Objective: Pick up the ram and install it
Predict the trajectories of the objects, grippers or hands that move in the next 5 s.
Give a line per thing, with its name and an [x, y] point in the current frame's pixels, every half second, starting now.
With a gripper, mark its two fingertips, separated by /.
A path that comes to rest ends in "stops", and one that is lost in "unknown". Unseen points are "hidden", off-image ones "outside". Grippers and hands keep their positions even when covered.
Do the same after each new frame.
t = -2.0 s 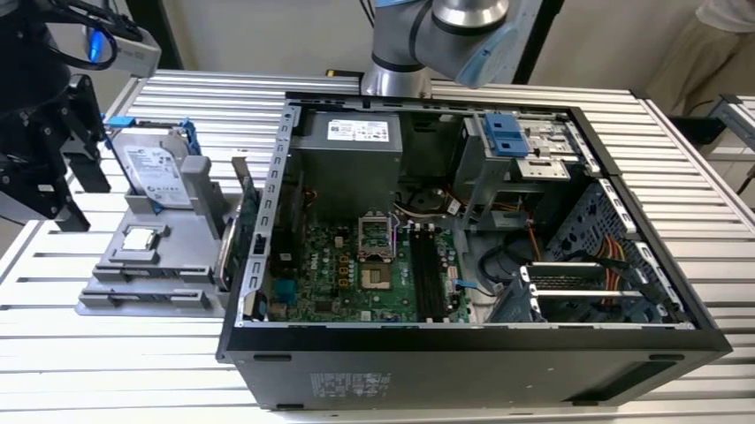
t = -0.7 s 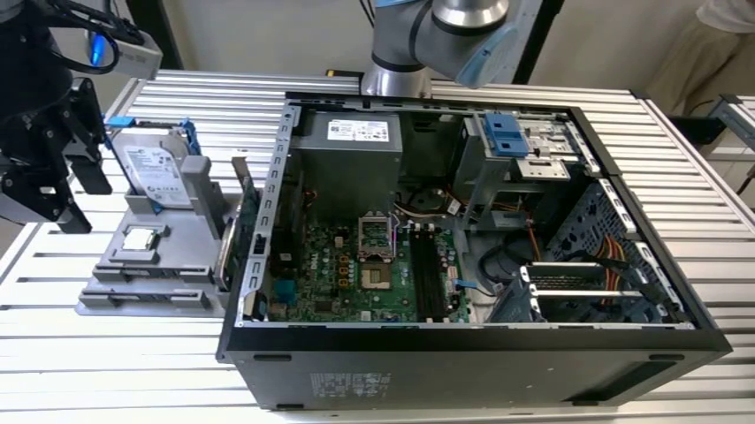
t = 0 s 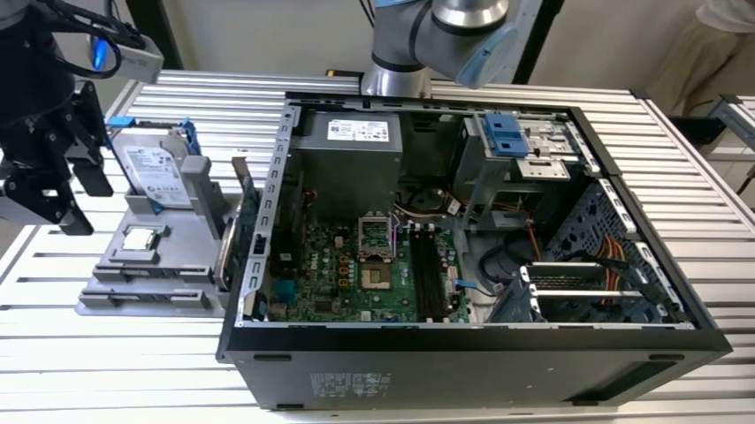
gripper: [105, 173]/[69, 242] [106, 175]/[70, 244] [108, 177]/[72, 246] [109, 179]/[74, 248] [111, 182]/[76, 250] [112, 184]/[78, 253] [114, 186]/[80, 255] [115, 188]/[81, 256] stops

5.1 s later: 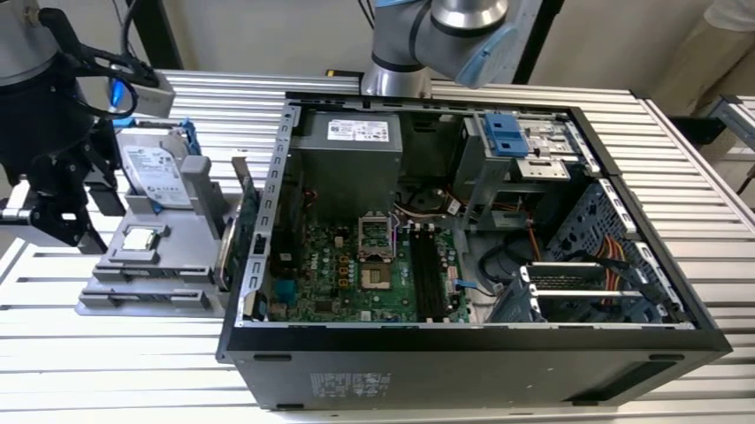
gripper: [118, 193]/[84, 261] [119, 195]/[85, 263] [120, 197]/[87, 265] [121, 199]/[88, 267] [123, 201]/[90, 269] [124, 204]/[92, 271] [125, 206]/[93, 273] [126, 208]/[95, 274] [127, 210]/[96, 276] stops

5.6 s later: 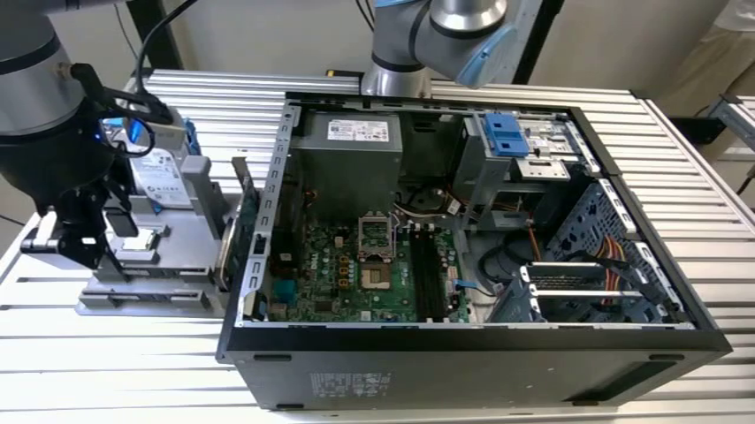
gripper: [131, 216]/[101, 282] [132, 218]/[102, 284] [133, 219]/[104, 285] [134, 221]/[105, 287] [135, 223]/[107, 288] [136, 225]/[108, 290] [138, 226]/[110, 292] [139, 228]/[111, 294] [140, 231]/[113, 295] stops

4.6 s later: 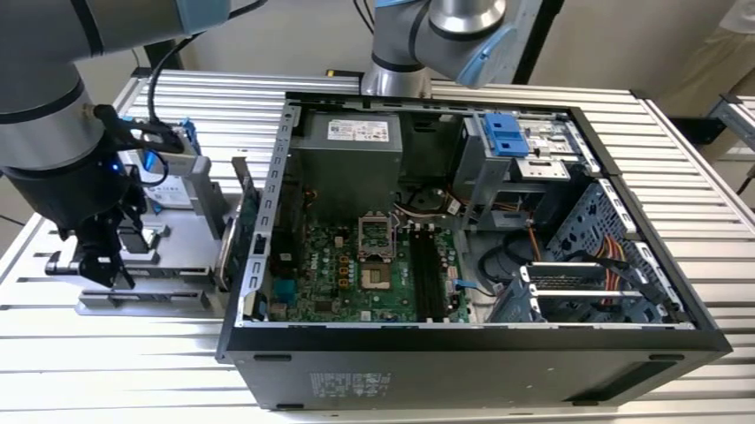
gripper: [142, 233]/[115, 298] [143, 235]/[116, 300] [144, 237]/[118, 302] [145, 239]/[119, 303] [146, 241]/[121, 305] [147, 243]/[122, 307] [148, 245]/[123, 309] [149, 248]/[124, 311] stops

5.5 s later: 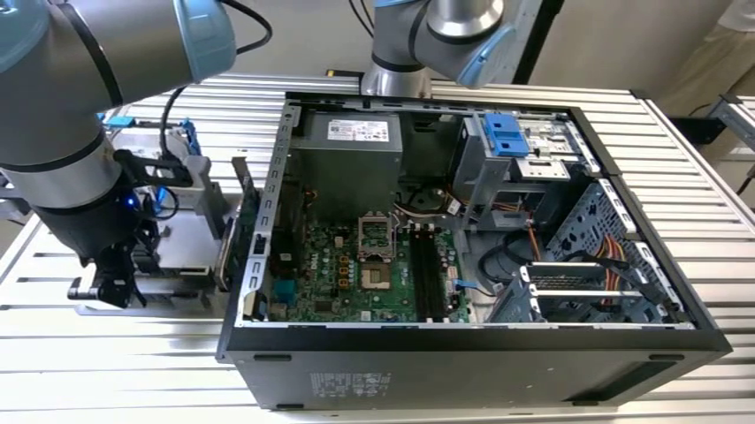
gripper: [153, 255]/[128, 317] [154, 257]/[129, 319] [155, 258]/[130, 320] [156, 260]/[131, 322] [156, 261]/[131, 323] [157, 262]/[132, 324] [157, 263]/[132, 324] [150, 292]/[147, 302] stops

